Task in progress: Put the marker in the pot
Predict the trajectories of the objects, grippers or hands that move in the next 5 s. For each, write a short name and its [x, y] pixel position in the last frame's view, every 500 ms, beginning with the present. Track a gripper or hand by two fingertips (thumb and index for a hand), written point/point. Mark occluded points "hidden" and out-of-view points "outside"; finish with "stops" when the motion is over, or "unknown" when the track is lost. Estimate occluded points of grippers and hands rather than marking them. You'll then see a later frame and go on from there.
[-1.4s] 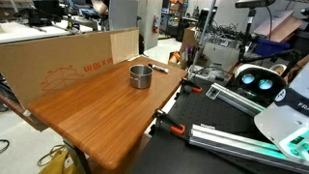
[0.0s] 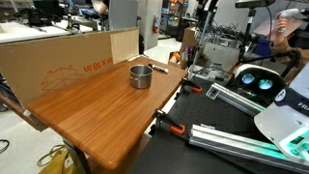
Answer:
operator's hand: [281, 14]/[279, 17] [273, 28]/[270, 32] [262, 41]/[259, 45] [259, 47]/[256, 51] [258, 52]/[254, 56] [256, 56]/[253, 60] [254, 57]/[251, 60] [255, 57]/[251, 60] [256, 54]/[252, 59] [257, 52]/[253, 57] [257, 51]/[253, 55]
gripper: [210, 11]/[200, 15] [192, 30]/[184, 35] [179, 45]/[173, 51] [167, 55]/[161, 59] [166, 63]/[160, 67] [161, 62]/[156, 65] [158, 66]/[153, 69] [155, 69]/[153, 70] [154, 70]/[154, 70] [155, 69]/[153, 70] [157, 65]/[152, 68]

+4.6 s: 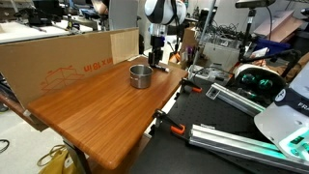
black and white marker: [159, 67] [160, 67] [160, 67] [160, 66] [155, 60] [146, 56] [137, 52] [136, 52] [132, 59] [134, 66] [135, 68]
operator's hand: [257, 51]/[253, 56] [257, 51]/[253, 55] [257, 50]/[253, 55] [259, 46]/[255, 51] [267, 31]/[263, 37] [285, 24]/[281, 30] [301, 19]/[296, 24] [305, 22]/[301, 27] [307, 29]/[305, 34] outside outside
gripper: [155, 68]/[153, 69] [157, 64]/[151, 68] [156, 65]/[152, 68] [154, 66]/[153, 67] [152, 59]/[150, 60] [139, 45]/[137, 46] [130, 45]/[128, 47] [129, 44]/[126, 45] [124, 50]/[121, 52] [126, 58]/[124, 60] [130, 62]/[127, 64]

